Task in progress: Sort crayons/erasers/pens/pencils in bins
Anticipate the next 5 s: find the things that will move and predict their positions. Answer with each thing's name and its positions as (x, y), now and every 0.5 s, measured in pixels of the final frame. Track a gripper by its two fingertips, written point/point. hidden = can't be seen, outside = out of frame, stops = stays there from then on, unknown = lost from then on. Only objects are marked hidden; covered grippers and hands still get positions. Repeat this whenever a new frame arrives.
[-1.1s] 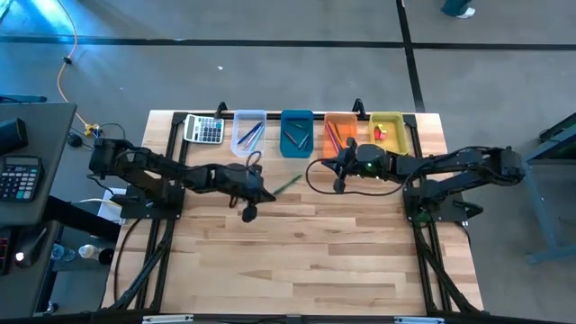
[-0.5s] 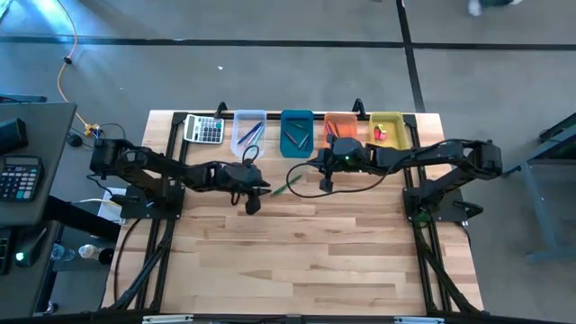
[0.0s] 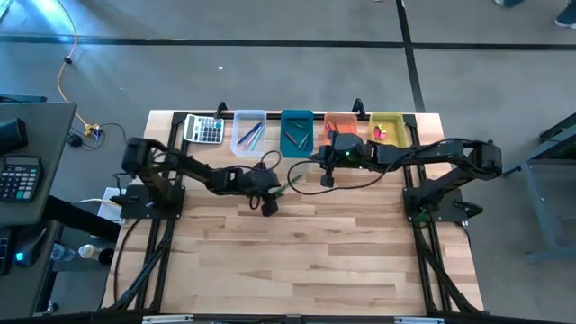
green pen: (287, 184) (287, 184) (280, 181) (270, 171) (256, 145) (251, 129) (251, 129) (249, 133) stops
robot's left gripper: (281, 186)/(283, 194) (278, 187)/(279, 192) (272, 184)/(272, 185) (261, 175)/(262, 176) (240, 146)/(241, 147) (245, 133)/(246, 134) (246, 132)/(248, 133) (244, 126)/(249, 130) (255, 136)/(257, 138) (263, 161)/(263, 161) (259, 163)/(259, 163)
robot's right gripper: (309, 159)/(309, 159) (310, 158)/(310, 158) (310, 158)/(310, 158) (310, 158)/(310, 158) (310, 158)/(310, 158) (310, 158)/(310, 158) (310, 158)/(310, 158) (310, 158)/(310, 158) (310, 157)/(310, 157) (318, 155)/(318, 155) (345, 152)/(345, 152)

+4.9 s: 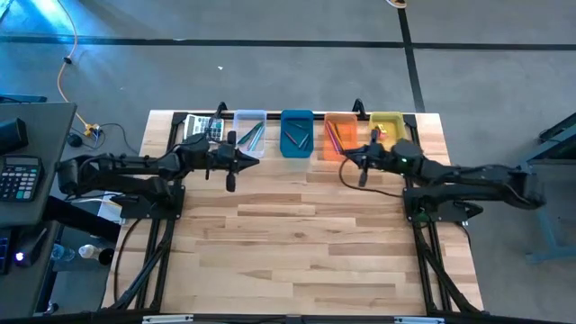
robot's left gripper: (260, 161)/(260, 161) (254, 164)/(254, 164) (242, 162)/(242, 162) (238, 163)/(238, 163) (232, 158)/(232, 158) (225, 163)/(225, 163) stops
robot's right gripper: (339, 152)/(339, 152) (359, 152)/(359, 152) (367, 149)/(367, 149) (364, 152)/(364, 152) stops

